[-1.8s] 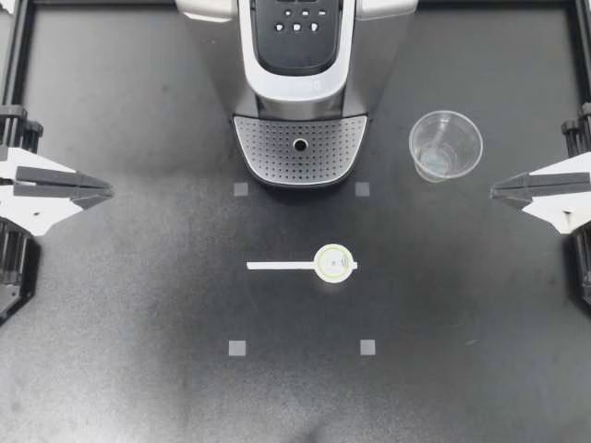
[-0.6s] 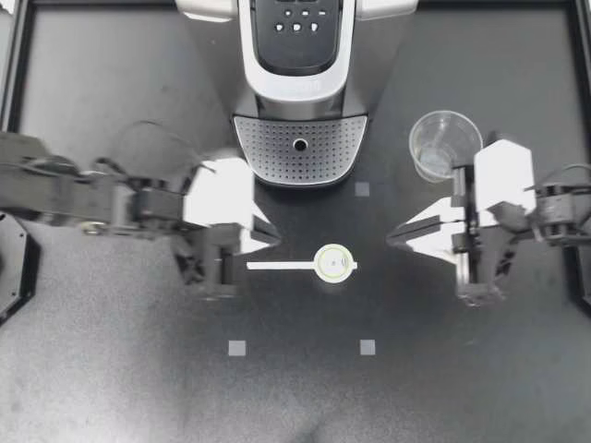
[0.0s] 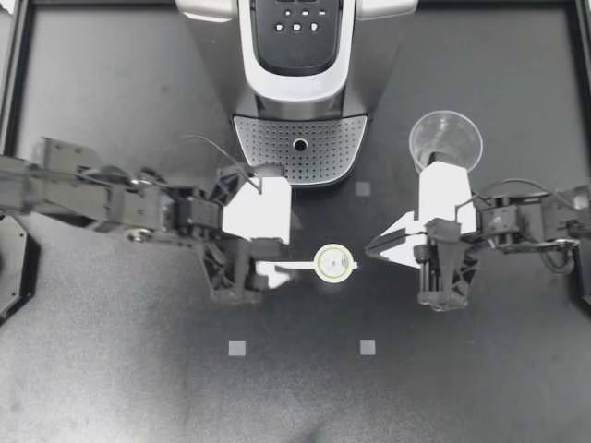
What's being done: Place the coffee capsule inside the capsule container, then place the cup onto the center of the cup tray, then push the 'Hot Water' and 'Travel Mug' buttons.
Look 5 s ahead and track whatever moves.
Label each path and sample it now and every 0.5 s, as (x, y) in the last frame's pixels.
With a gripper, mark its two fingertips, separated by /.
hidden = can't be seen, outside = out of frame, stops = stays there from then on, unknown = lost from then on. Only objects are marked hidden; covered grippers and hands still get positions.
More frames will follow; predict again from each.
white coffee capsule: (333, 263) (333, 263) (333, 263) (333, 263) (333, 263) (333, 263) (333, 261) (320, 253) (309, 246) stops
robot's left gripper: (294, 218)/(291, 280) (310, 227)/(306, 290) (317, 229)/(314, 291) (327, 230)/(324, 292) (337, 230)/(332, 292) (336, 236)/(332, 288) (335, 242)/(332, 282) (326, 237)/(324, 278) (309, 225)/(306, 269) stops
robot's right gripper: (376, 250)/(376, 247) (368, 256)/(368, 253) (364, 260)/(364, 257) (360, 262)/(361, 259) (361, 263)/(361, 260) (361, 263)/(361, 260) (360, 263)/(360, 260) (353, 246)/(353, 243) (369, 125)/(370, 122) (347, 103)/(348, 100) (346, 81)/(347, 78)

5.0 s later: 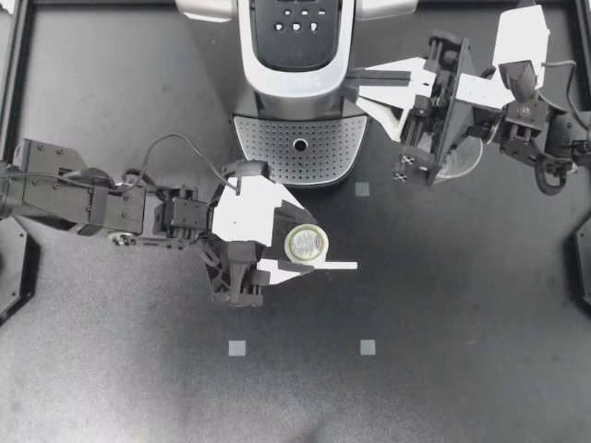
white coffee capsule: (307, 245) (307, 245) (307, 245) (310, 243) (310, 220) (304, 150) (298, 101) (296, 94) (296, 92) (297, 85) (297, 82)
coffee machine lid with silver handle: (296, 44) (296, 41) (296, 36) (296, 24) (296, 17) stops
robot's left gripper: (309, 223)/(306, 267) (309, 223)/(306, 267) (309, 224)/(306, 268) (310, 223)/(307, 268) (312, 208)/(307, 255) (311, 119)/(303, 174) (304, 62)/(298, 118) (300, 70)/(295, 123) (305, 69)/(301, 120) (308, 55)/(303, 119) (307, 51)/(304, 127)
robot's right gripper: (346, 81)/(347, 78) (341, 32)/(343, 29) outside outside outside outside outside stops

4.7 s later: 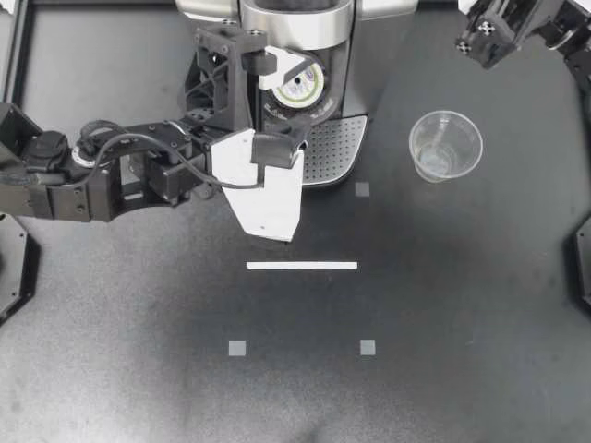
coffee machine lid with silver handle: (296, 17) (296, 17) (296, 17) (296, 20) (296, 33) (296, 37) (296, 40) (296, 43) stops
robot's left gripper: (307, 48)/(303, 124) (294, 78)/(297, 157) (223, 150)/(231, 218) (192, 176)/(195, 224) (193, 177)/(195, 225) (195, 180)/(197, 228) (197, 181)/(198, 229) (199, 183)/(201, 231) (202, 187)/(204, 234) (209, 191)/(211, 237) (219, 198)/(220, 242)
robot's right gripper: outside outside outside outside outside outside (349, 15)/(350, 12) (376, 38)/(377, 35) (475, 106)/(476, 105) (502, 143)/(505, 144) (490, 151)/(512, 154)

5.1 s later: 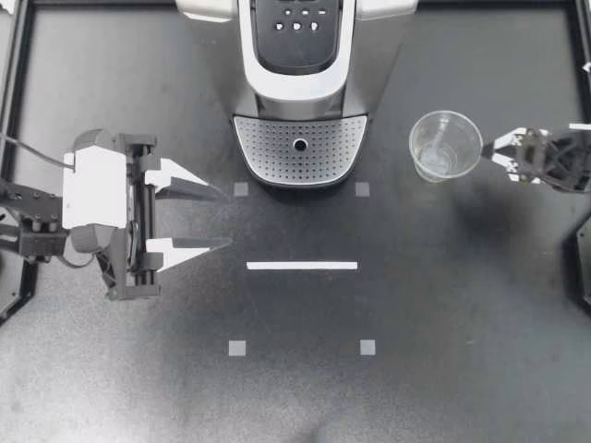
clear plastic cup: (445, 146) (444, 148) (443, 151) (409, 140) (355, 127) (320, 126) (312, 128) (309, 129) stops
robot's left gripper: (219, 198)/(221, 243) (220, 198)/(221, 243) (220, 198)/(221, 243) (220, 198)/(221, 243) (219, 197)/(220, 242) (216, 199)/(217, 243) (207, 197)/(208, 242) (206, 197)/(207, 242) (206, 197)/(208, 241) (203, 193)/(206, 236) (210, 194)/(211, 235)
robot's right gripper: (486, 150)/(509, 153) (473, 147)/(497, 150) (480, 147)/(485, 147) (454, 135)/(457, 136) (389, 116)/(393, 117) (355, 118)/(358, 118) (347, 120)/(350, 121) (342, 120)/(352, 122) (334, 115)/(355, 119) (397, 147)/(414, 139) (398, 223)/(398, 186)

